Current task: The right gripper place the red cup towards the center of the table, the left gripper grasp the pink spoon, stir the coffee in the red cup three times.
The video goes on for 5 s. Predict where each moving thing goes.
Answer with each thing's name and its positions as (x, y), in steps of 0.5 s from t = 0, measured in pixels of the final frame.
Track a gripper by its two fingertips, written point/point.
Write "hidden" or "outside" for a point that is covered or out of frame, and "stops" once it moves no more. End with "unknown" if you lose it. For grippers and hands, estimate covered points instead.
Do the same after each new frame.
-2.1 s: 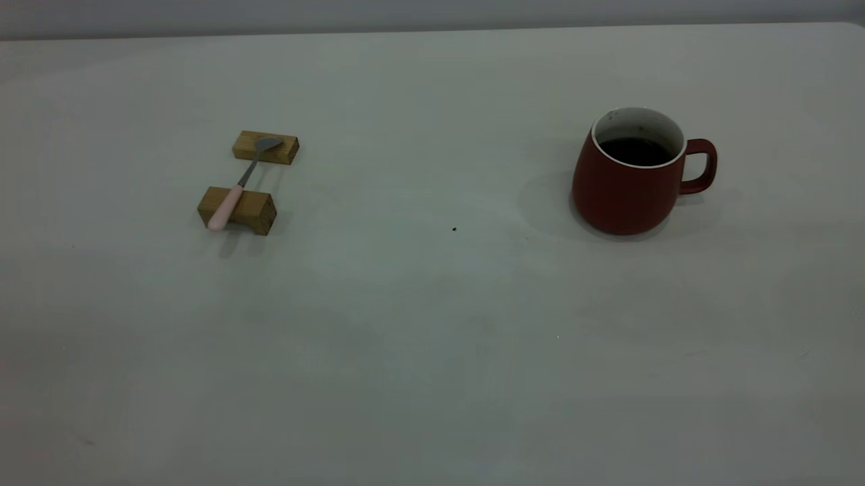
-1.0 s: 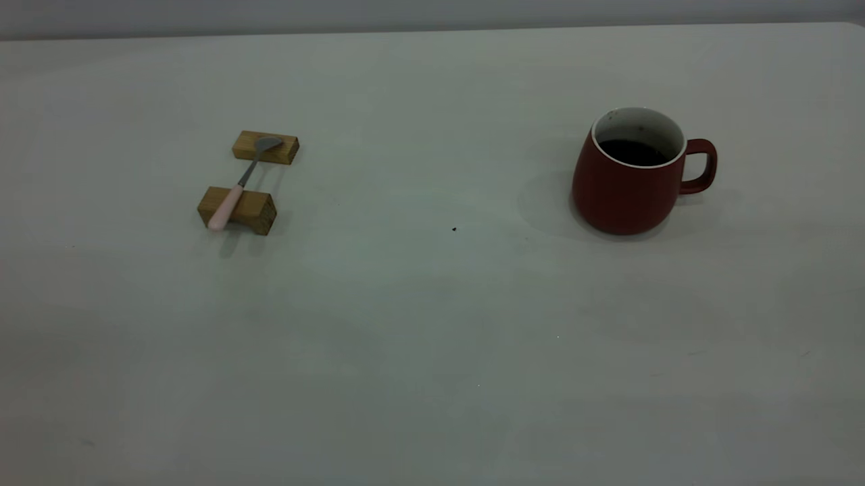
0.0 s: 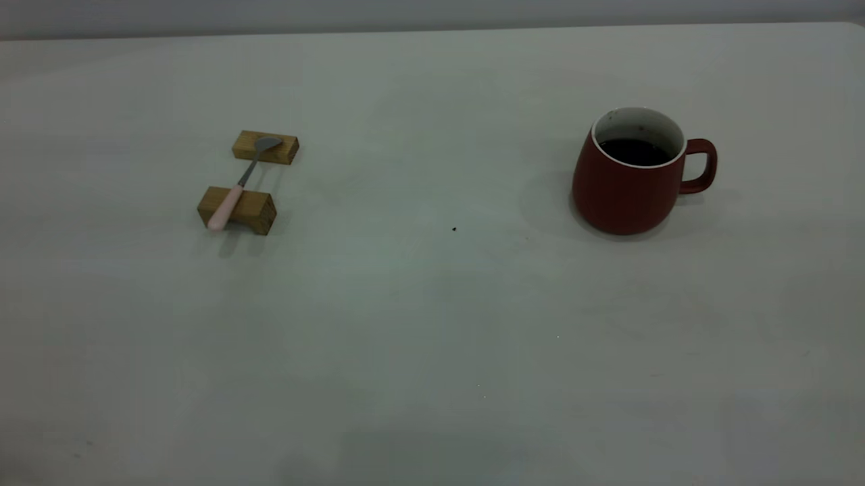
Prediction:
red cup: (638, 170) (638, 170) (638, 170) (638, 170) (638, 170) (638, 170) (638, 170) (638, 170) (626, 172) (569, 180) (489, 191)
robot's right gripper: outside outside outside outside outside outside (781, 156)/(788, 111) (752, 170)/(753, 122) (701, 186)/(698, 138) (618, 204)/(613, 153) (512, 216)/(522, 164)

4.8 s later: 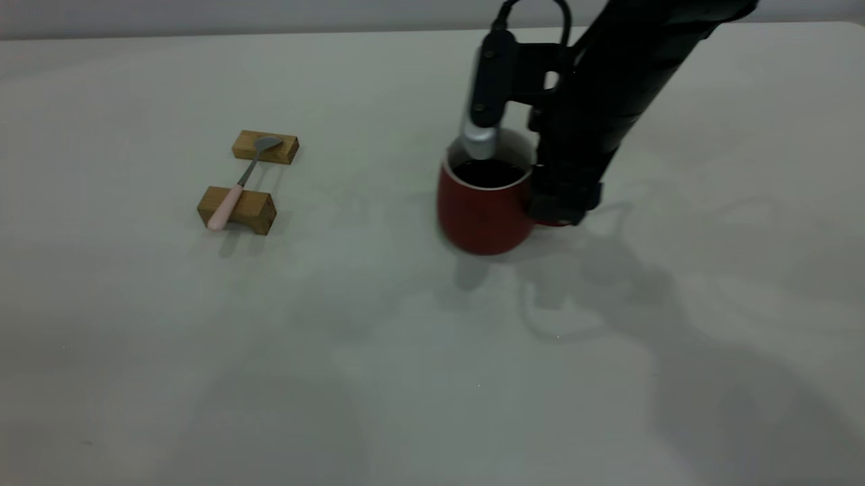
red cup: (497, 190) (470, 193) stops
robot's left gripper: outside outside outside outside outside outside outside outside outside outside/(47, 73) (123, 183)/(190, 183)
robot's right gripper: (541, 213)/(545, 161) (478, 173)/(501, 125) outside outside outside outside outside stops

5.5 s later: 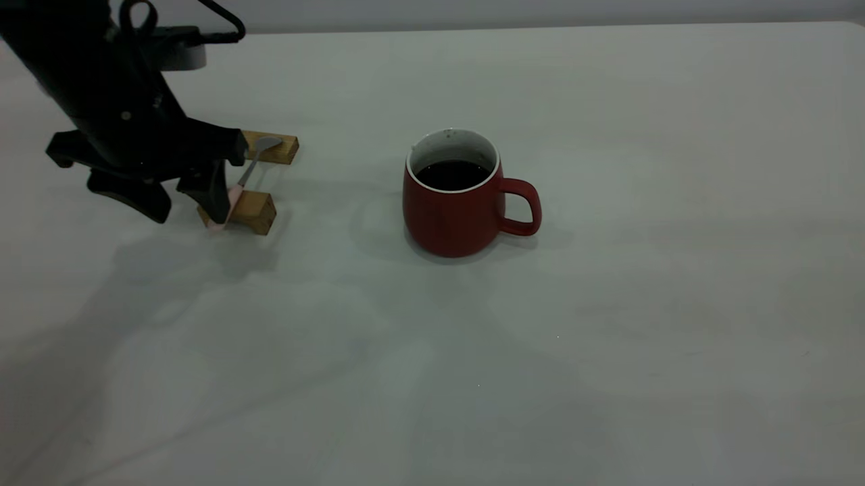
pink-handled spoon: (243, 182) (243, 179) (242, 176) (267, 154) (395, 59) (496, 17) (471, 78) (465, 149) (449, 164) (460, 160) (466, 158)
robot's left gripper: (168, 214)/(226, 215) (198, 227)/(254, 230) (219, 241)/(238, 242) (217, 200)/(233, 200) (377, 27)/(393, 12) outside (517, 21)/(526, 8) (505, 107)/(513, 95) (504, 105)/(512, 92) (471, 118)/(479, 105) (462, 139)/(470, 128)

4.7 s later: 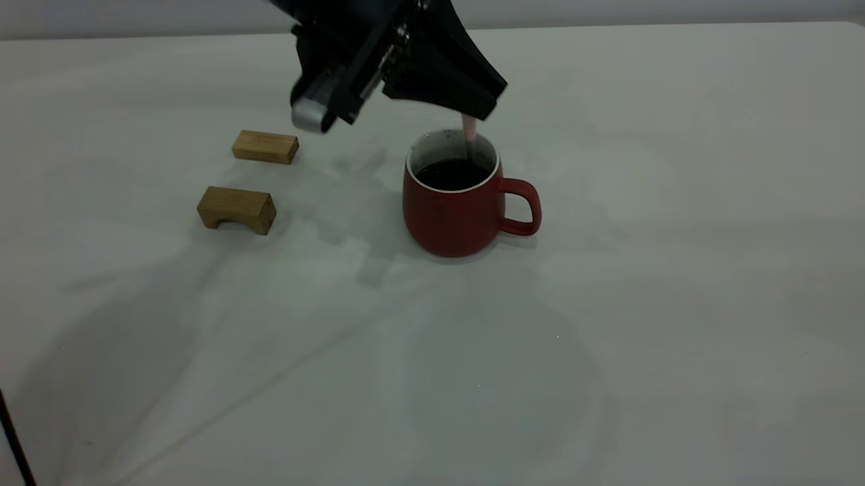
pink-handled spoon: (470, 154) (464, 161) (459, 158) (455, 152) (451, 161) (458, 163) (424, 161) (435, 150) stops
robot's left gripper: (490, 109)/(498, 96) (456, 117)/(464, 105) (466, 136)/(474, 125) (486, 127)/(494, 116) (464, 117)/(472, 107) (479, 129)/(488, 118) (429, 110)/(464, 76) outside outside outside outside

